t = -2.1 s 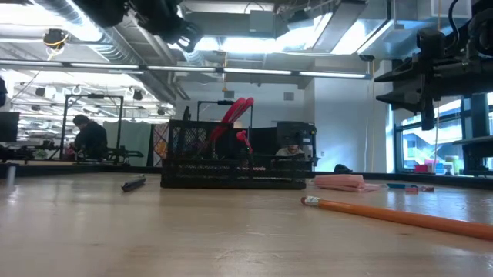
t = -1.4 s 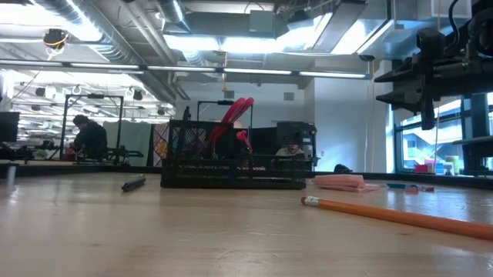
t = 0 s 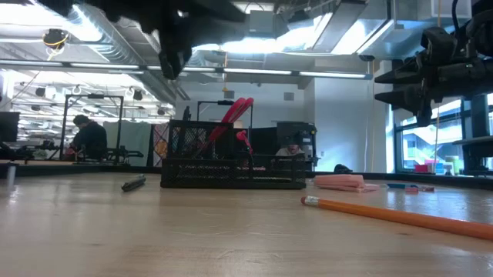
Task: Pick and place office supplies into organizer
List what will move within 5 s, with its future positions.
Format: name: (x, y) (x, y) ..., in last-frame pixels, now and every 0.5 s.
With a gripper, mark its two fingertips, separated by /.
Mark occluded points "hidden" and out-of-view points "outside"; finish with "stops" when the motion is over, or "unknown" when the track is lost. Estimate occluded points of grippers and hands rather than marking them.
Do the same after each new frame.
robot's left gripper: (243, 40)/(245, 26) (224, 89)/(222, 80) (154, 112)/(145, 111) (141, 120)/(128, 123) (136, 143)/(125, 145) (148, 156)/(130, 161) (146, 157)/(123, 162) (143, 180)/(122, 185) (124, 192)/(115, 194) (124, 191)/(118, 192) (180, 101)/(176, 102)

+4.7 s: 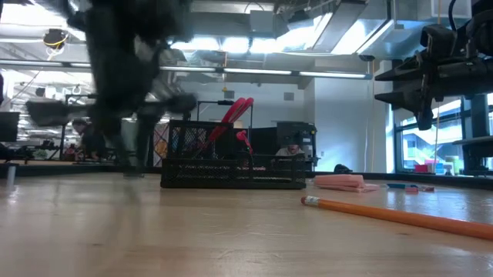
robot's left gripper: (145, 168)/(140, 169) (209, 40)/(207, 40) outside outside outside outside outside outside stops
robot's right gripper: (374, 79)/(374, 97) (374, 79)/(374, 96) (381, 45)/(375, 63) (342, 10)/(338, 25) outside outside/(244, 10) outside/(241, 8) outside/(241, 3) outside/(240, 1) outside/(233, 0) outside

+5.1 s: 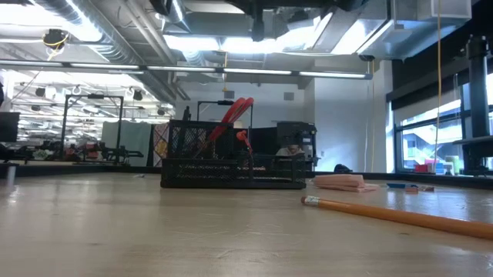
black pen: hidden hidden hidden hidden hidden (199, 91) (196, 103) (197, 106) (197, 107) (199, 120) (200, 144)
robot's left gripper: outside outside outside outside outside (198, 2)/outside (198, 4)/outside (197, 10)/(198, 1) stops
robot's right gripper: outside outside outside outside (202, 27)/(205, 32) (183, 77)/(186, 80) (177, 84)/(180, 87) (179, 92)/(182, 94) (179, 92)/(183, 95) (181, 97)/(184, 99) (182, 101)/(190, 107)

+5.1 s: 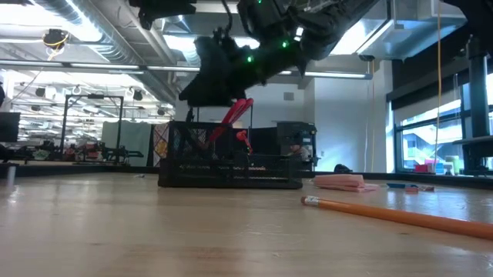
robot's left gripper: (196, 12)/(198, 3) (195, 17)/(196, 9) (194, 19)/(196, 11) (193, 21)/(195, 12) (192, 26)/(194, 17) (192, 24)/(194, 16) (191, 26)/(193, 17) (189, 30)/(191, 21) (189, 31)/(190, 23) stops
robot's right gripper: (180, 93)/(188, 99) (190, 59)/(198, 69) (279, 76)/(292, 86) (300, 137)/(313, 147) (289, 136)/(303, 150) (254, 106)/(271, 129) (288, 150)/(305, 156) (306, 205)/(322, 203) (308, 211)/(322, 208) (313, 216)/(323, 213) (318, 214)/(319, 213)

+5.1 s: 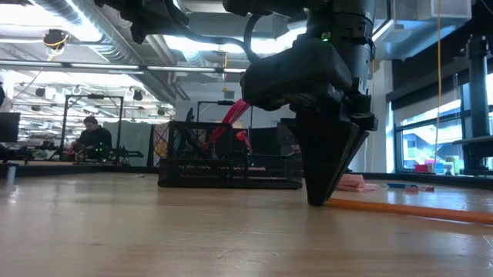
orange pencil: (408, 210) (401, 156) hidden hidden (178, 175) stops
robot's left gripper: (188, 33)/(189, 25) (188, 33)/(189, 25) (185, 38)/(186, 31) (175, 38)/(174, 29) (161, 31)/(160, 22) (161, 30)/(160, 21) (160, 34)/(160, 25) (161, 40)/(163, 33) (173, 51)/(177, 48) (198, 81)/(199, 81) (206, 96)/(206, 95)
robot's right gripper: (318, 214)/(319, 213) (304, 148)/(305, 148) outside outside outside (240, 9)/(240, 10) (253, 18)/(253, 18) (272, 48)/(272, 48) (276, 61)/(279, 62) (284, 56)/(286, 64) (290, 71)/(293, 80)

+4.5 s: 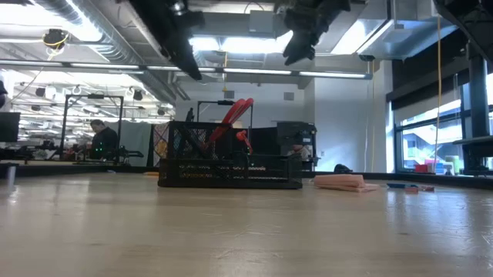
robot's left gripper: (198, 81)/(199, 81) (206, 96)/(206, 95) (205, 117)/(205, 117) (207, 140)/(206, 141) (209, 138)/(208, 139) (207, 136)/(205, 139) (217, 133)/(217, 136) (221, 135)/(219, 138) (211, 157)/(208, 159) (211, 163)/(209, 165) (211, 171)/(209, 174)
robot's right gripper: (284, 56)/(286, 64) (290, 71)/(293, 80) (328, 60)/(332, 71) (336, 66)/(340, 78) stops

